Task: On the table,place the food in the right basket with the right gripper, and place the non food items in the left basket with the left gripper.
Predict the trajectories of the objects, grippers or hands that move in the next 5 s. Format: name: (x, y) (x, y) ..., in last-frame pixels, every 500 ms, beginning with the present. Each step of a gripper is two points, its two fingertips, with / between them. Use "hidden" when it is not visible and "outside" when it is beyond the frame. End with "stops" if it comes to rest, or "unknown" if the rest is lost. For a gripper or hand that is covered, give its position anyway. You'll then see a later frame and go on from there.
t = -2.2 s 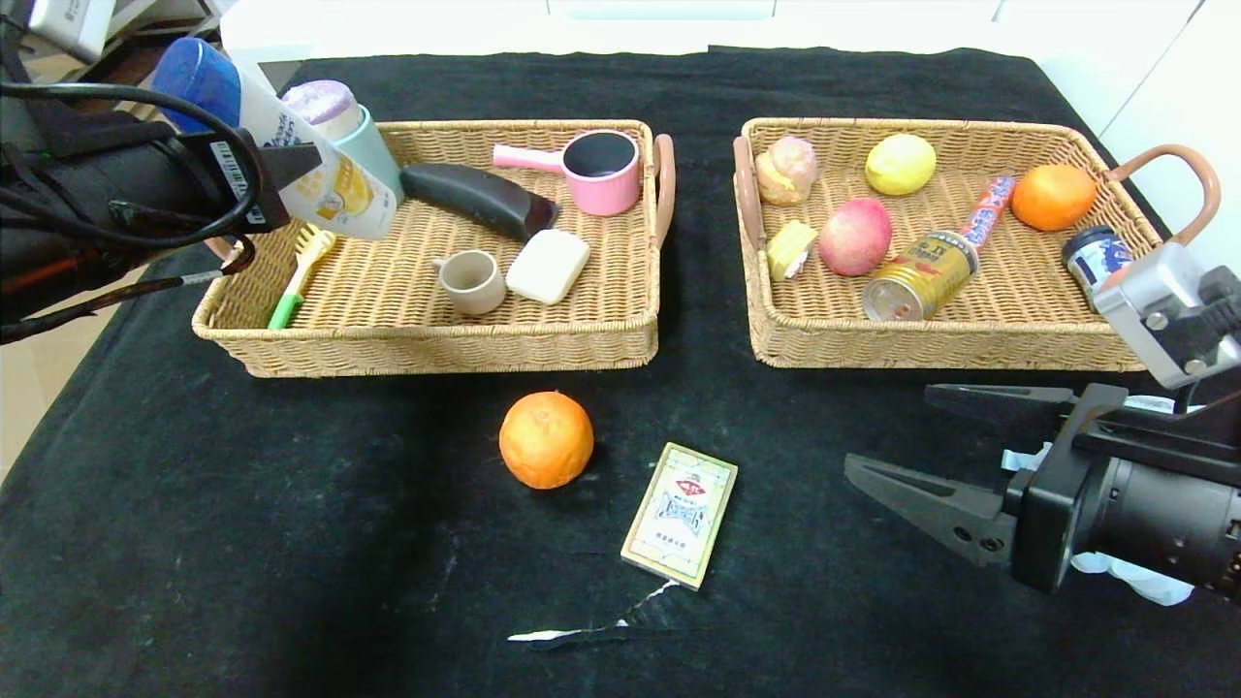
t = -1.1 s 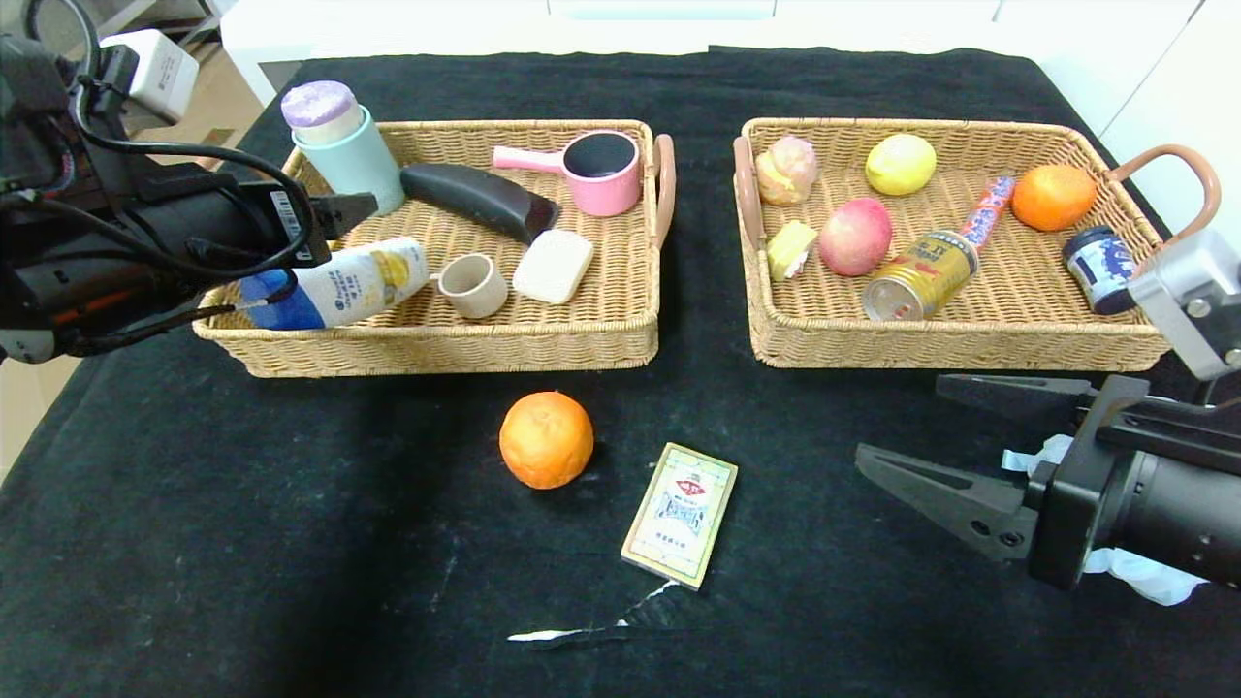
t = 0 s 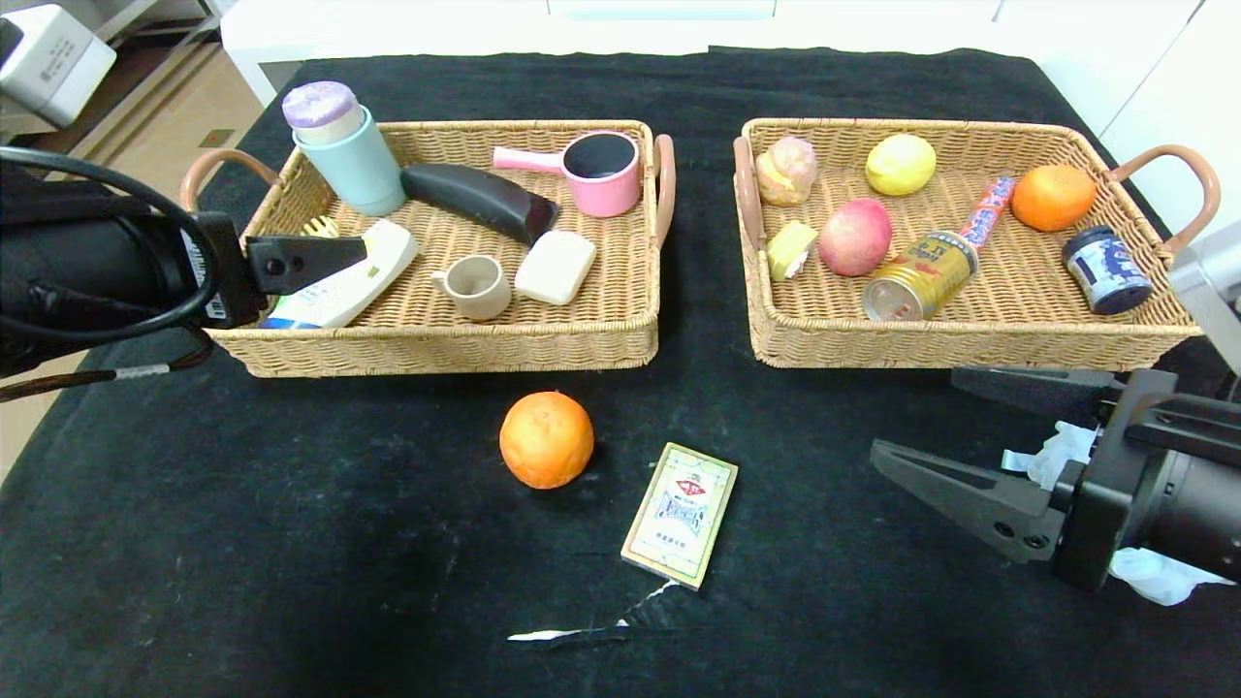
left gripper: (366, 248)/(345, 244) (376, 321)/(354, 316) (386, 394)/(363, 388) (468, 423)/(412, 393) (551, 453)/(461, 397) (634, 485)/(520, 409) (721, 522)/(617, 449) (736, 540)/(630, 474) (735, 542)/(629, 484) (733, 541)/(628, 491) (727, 538)/(634, 496)
right gripper: (871, 448)/(950, 376) (874, 448)/(953, 374) (877, 448)/(956, 372) (884, 442)/(964, 367) (892, 435)/(973, 361) (908, 421)/(990, 349) (957, 376)/(1046, 310) (970, 367)/(1059, 300) (968, 370)/(1057, 302) (963, 373)/(1052, 306) (959, 377)/(1048, 309)

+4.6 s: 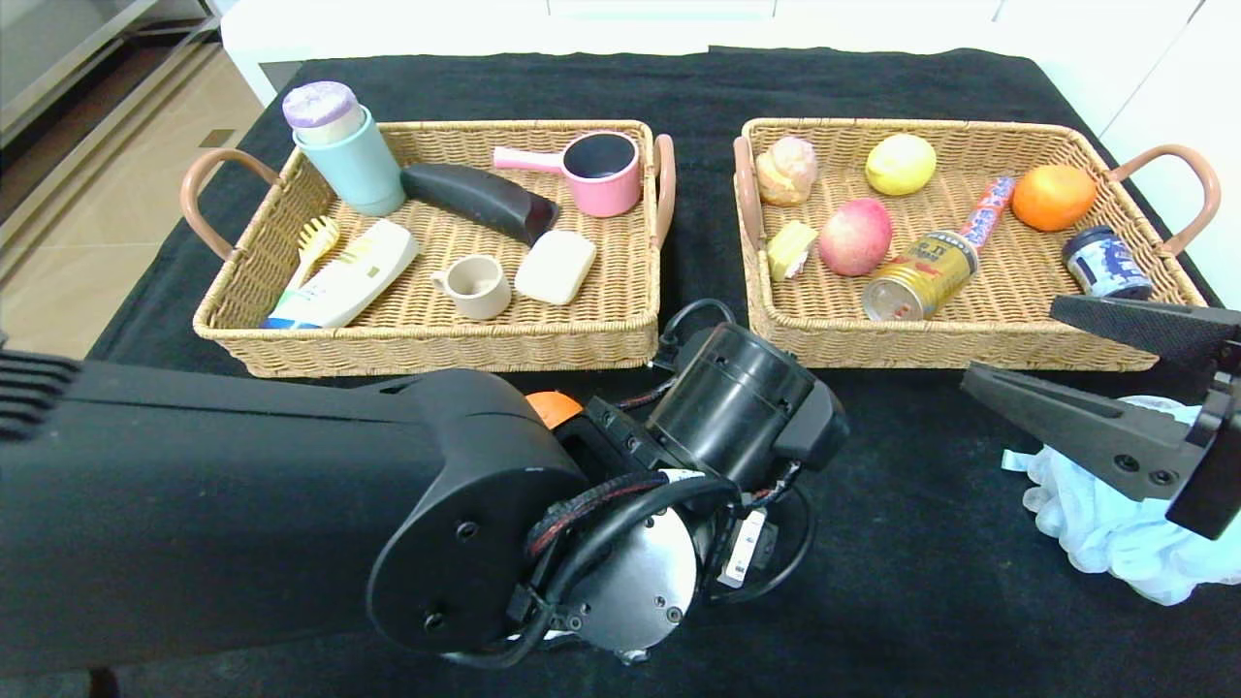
playing card box: hidden hidden hidden hidden hidden hidden (706, 335) (676, 295) (626, 227) (591, 209) (567, 209)
left gripper: (733, 541)/(628, 493) (726, 538)/(635, 497) (718, 534)/(643, 502) (716, 533)/(646, 504) (716, 533)/(646, 504) (725, 460)/(657, 428) (735, 386)/(668, 352) (708, 316)/(644, 282) (656, 247)/(596, 215) (621, 225)/(562, 197) (598, 223)/(537, 198)

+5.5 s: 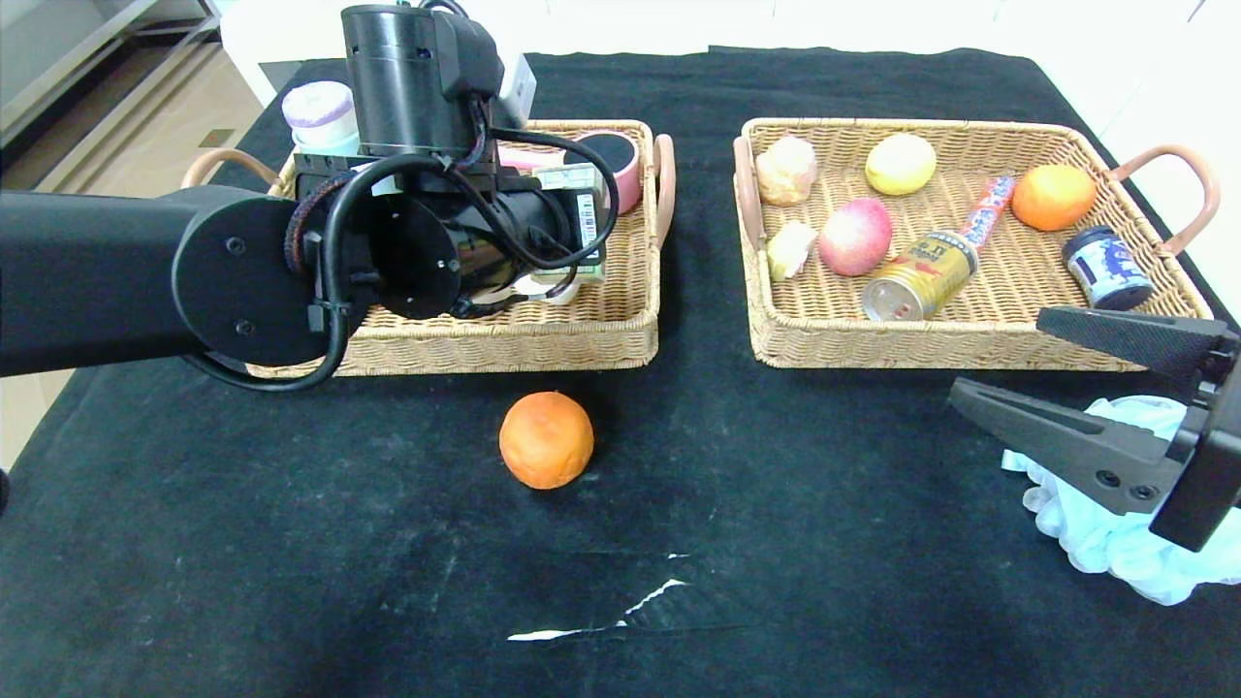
playing card box: (570, 223) (594, 272) (601, 279) stops
orange: (547, 438) (547, 438) (547, 438) (547, 438) (547, 438) (547, 438) (547, 438) (547, 438) (547, 438) (559, 433) (599, 414)
left gripper: (601, 237)/(539, 211) (618, 258)/(530, 207) (625, 244)/(535, 193) (622, 292)/(528, 239) (611, 390)/(510, 330) (601, 449)/(498, 387) (593, 463)/(494, 406) (588, 468)/(497, 415) (585, 466)/(504, 419) (596, 459)/(520, 414) (639, 439)/(560, 392)
right gripper: (950, 390)/(1037, 318) (950, 388)/(1037, 318) (950, 389)/(1037, 319) (946, 393)/(1034, 323) (940, 398)/(1027, 327) (937, 402)/(1024, 330) (937, 403)/(1024, 331) (933, 407)/(1020, 334) (928, 412)/(1014, 339) (935, 407)/(1020, 334) (964, 382)/(1051, 311)

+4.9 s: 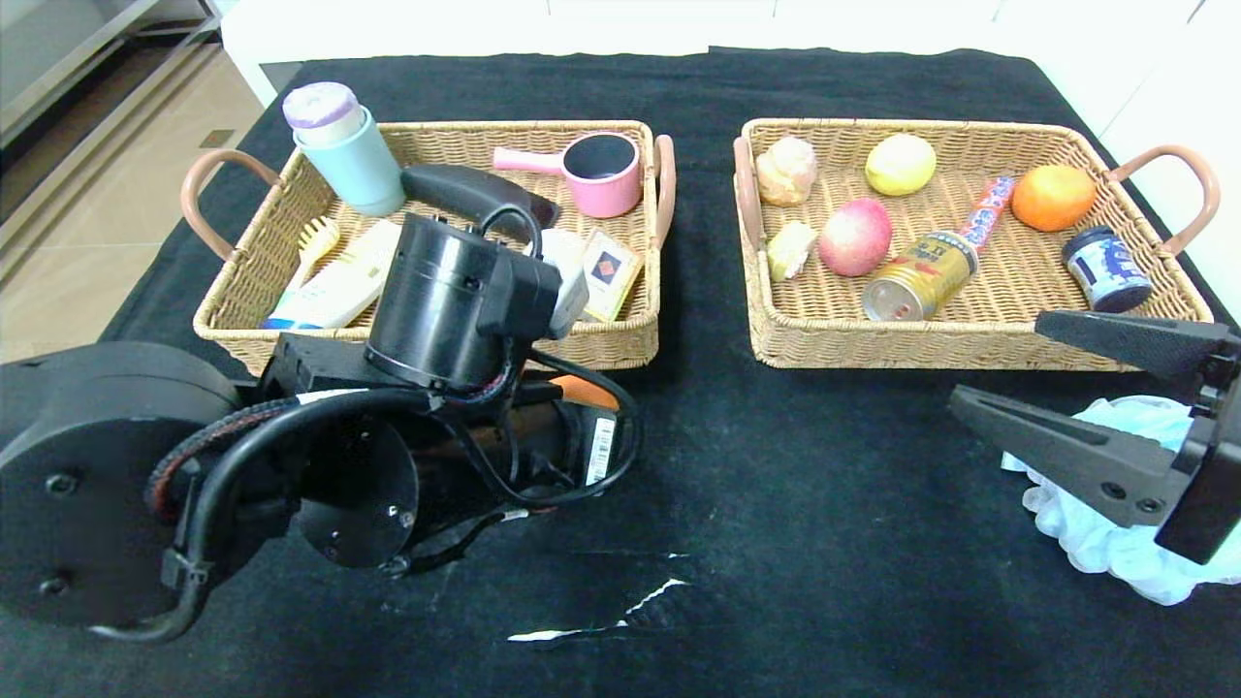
orange: (578, 425) (668, 393) (766, 399) hidden hidden hidden hidden hidden hidden (855, 456) (855, 456)
left gripper: (617, 450)/(539, 403) (710, 420)/(627, 372) (831, 436)/(742, 388) (893, 465)/(804, 419) (897, 473)/(809, 428) (900, 479)/(812, 436) (903, 481)/(809, 435) (925, 484)/(799, 425) (921, 471)/(793, 407) (878, 473)/(744, 391) (812, 495)/(680, 405)
right gripper: (950, 396)/(1035, 322) (1004, 349)/(1096, 283) (1070, 317)/(1165, 254) (1124, 288)/(1219, 234) (1113, 294)/(1208, 240) (1098, 303)/(1195, 247) (1085, 312)/(1182, 254) (1083, 309)/(1180, 253) (1098, 297)/(1194, 242) (1074, 311)/(1173, 255) (1045, 331)/(1146, 271)

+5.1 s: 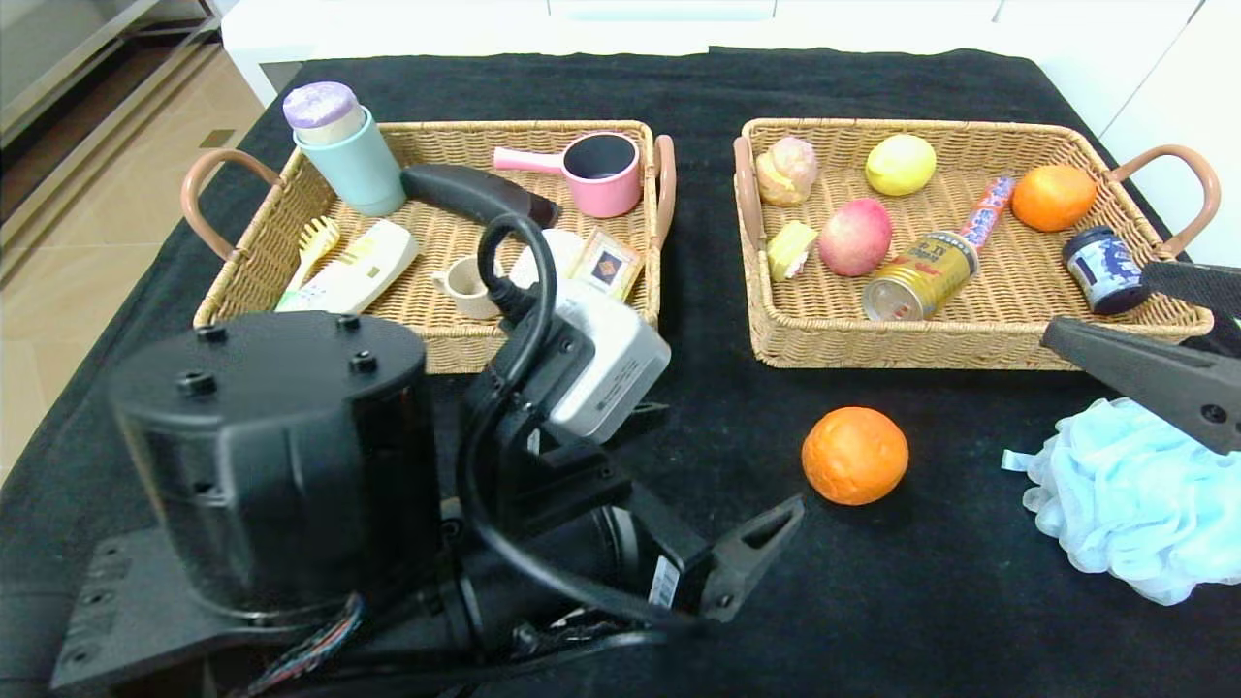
left gripper: (803, 498)/(671, 407) (723, 534)/(601, 433) (684, 509)/(565, 418) (678, 507)/(563, 420) (672, 502)/(556, 416) (667, 496)/(549, 409) (663, 493)/(544, 405) (661, 491)/(541, 402) (664, 501)/(544, 408) (666, 512)/(547, 413) (669, 523)/(550, 421)
right gripper: (1041, 334)/(1142, 273) (1013, 362)/(1108, 296) (976, 392)/(1079, 332) (930, 418)/(1056, 387) (874, 437)/(988, 401) (815, 454)/(909, 406) (789, 467)/(882, 414) (779, 477)/(882, 423) stops

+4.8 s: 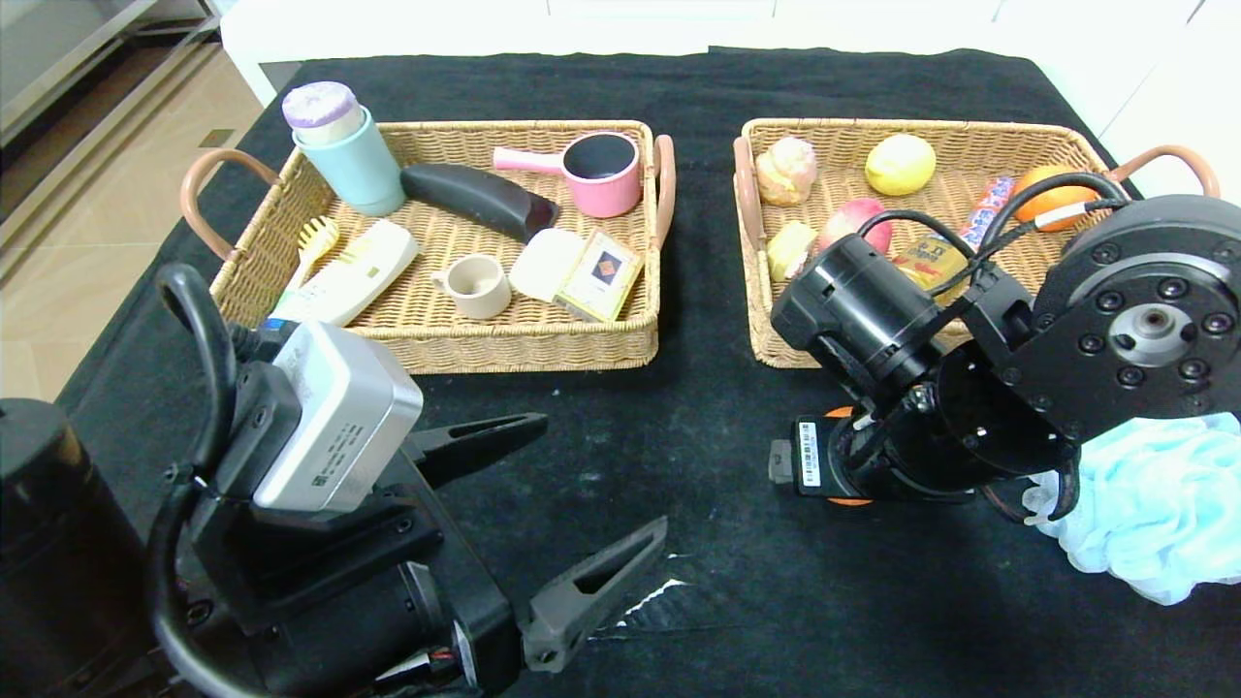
orange: (849, 456) (845, 454) (845, 454) (851, 449) (878, 427) (956, 338) (983, 227) (938, 232) (893, 237) (840, 258) (810, 284)
left gripper: (667, 518)/(549, 417) (671, 530)/(552, 427) (669, 535)/(551, 430) (669, 538)/(553, 433) (669, 541)/(553, 436) (669, 543)/(553, 437) (675, 549)/(556, 442) (676, 552)/(559, 444) (678, 555)/(561, 445) (679, 558)/(563, 447) (682, 564)/(564, 449)
right gripper: (770, 467)/(886, 430) (787, 471)/(882, 430) (787, 471)/(882, 430) (792, 468)/(888, 426) (816, 450)/(917, 403) (882, 357)/(992, 317) (909, 242)/(1012, 209) (874, 245)/(971, 214) (840, 247)/(931, 218) (811, 247)/(907, 216) (801, 248)/(909, 211)

